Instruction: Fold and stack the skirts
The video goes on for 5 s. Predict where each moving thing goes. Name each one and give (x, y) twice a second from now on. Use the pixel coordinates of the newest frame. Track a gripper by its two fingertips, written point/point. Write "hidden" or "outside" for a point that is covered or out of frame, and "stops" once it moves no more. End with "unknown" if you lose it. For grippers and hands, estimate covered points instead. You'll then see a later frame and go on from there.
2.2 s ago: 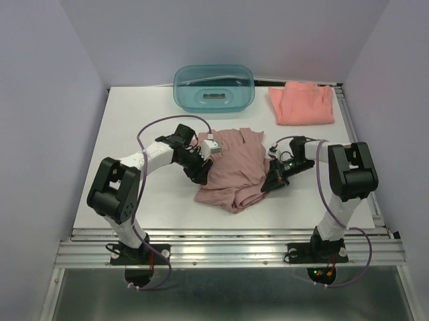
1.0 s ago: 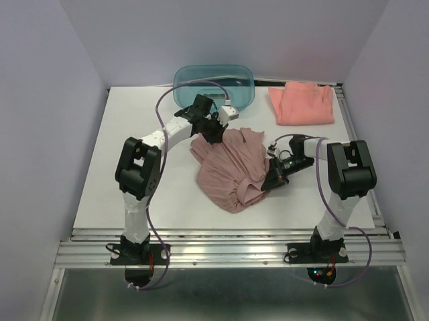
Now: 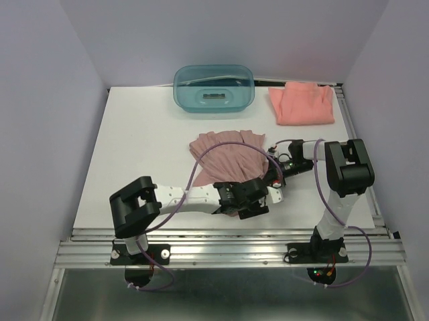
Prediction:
dusty pink pleated skirt: (231, 168) (234, 173) (237, 179) (241, 194) (244, 206) (246, 206) (244, 202) (240, 196) stops
robot's left gripper: (245, 192)/(250, 209) (247, 195)/(249, 200) (244, 208)/(244, 208) (249, 219)/(249, 219) (249, 197)/(249, 197) (246, 184)/(246, 184) (244, 182)/(244, 182) (239, 170)/(239, 170) (238, 172)/(238, 172) (242, 172)/(242, 174) (241, 131)/(248, 152)
robot's right gripper: (258, 189)/(258, 189) (257, 189)/(257, 189) (262, 153)/(264, 157) (241, 150)/(247, 150) (235, 185)/(238, 183) (235, 190)/(238, 188) (240, 154)/(241, 153) (239, 183)/(239, 183) (240, 178)/(240, 178) (253, 150)/(256, 150) (276, 119)/(285, 118)

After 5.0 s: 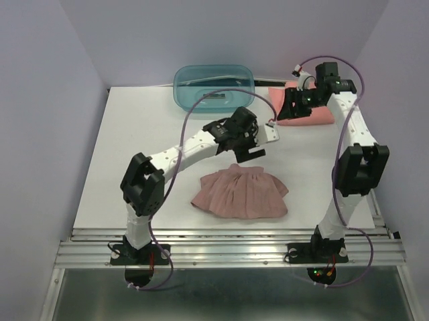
dusty pink pleated skirt: (241, 193) (241, 193) (242, 193) (255, 160) (261, 150) (261, 150) (262, 149) (264, 146) (266, 144) (266, 141) (269, 128)
robot's left gripper: (243, 135)/(248, 156) (227, 154)/(234, 164) (228, 192)/(234, 192) (239, 156)/(244, 157) (224, 116)/(241, 123) (215, 154)/(233, 150) (228, 159)/(245, 154) (242, 156)/(247, 155) (248, 154)/(250, 153) (246, 154)/(253, 152) (221, 146)/(235, 146)
robot's right gripper: (276, 119)/(286, 119) (255, 169)/(258, 170) (252, 196)/(256, 198) (265, 163)/(270, 165) (268, 125)/(284, 127) (283, 146)/(302, 150) (272, 147)/(287, 153) (271, 147)/(279, 151) (269, 141)/(282, 149) (273, 146)/(273, 146) (283, 121)/(284, 121)

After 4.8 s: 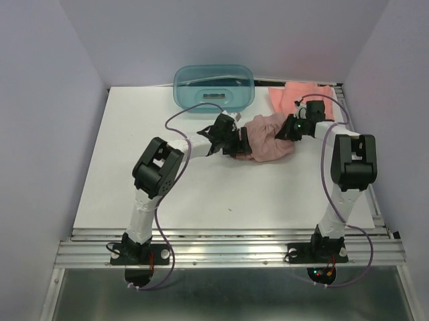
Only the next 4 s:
dusty pink pleated skirt: (267, 138) (271, 116) (278, 100) (288, 102) (296, 104) stops
robot's left gripper: (238, 152)/(251, 151) (214, 147)/(229, 150) (215, 151)/(231, 155) (215, 151)/(232, 156) (215, 153)/(231, 158) (210, 149)/(227, 154) (202, 133)/(219, 139) (201, 133)/(218, 139) (191, 126)/(209, 130)
robot's right gripper: (277, 137)/(278, 137) (285, 108)/(286, 108) (293, 93)/(295, 93) (311, 97)/(312, 97) (311, 102)/(313, 103) (314, 100)/(330, 103) (323, 77)/(342, 81) (317, 84)/(324, 88) (309, 90)/(323, 97)

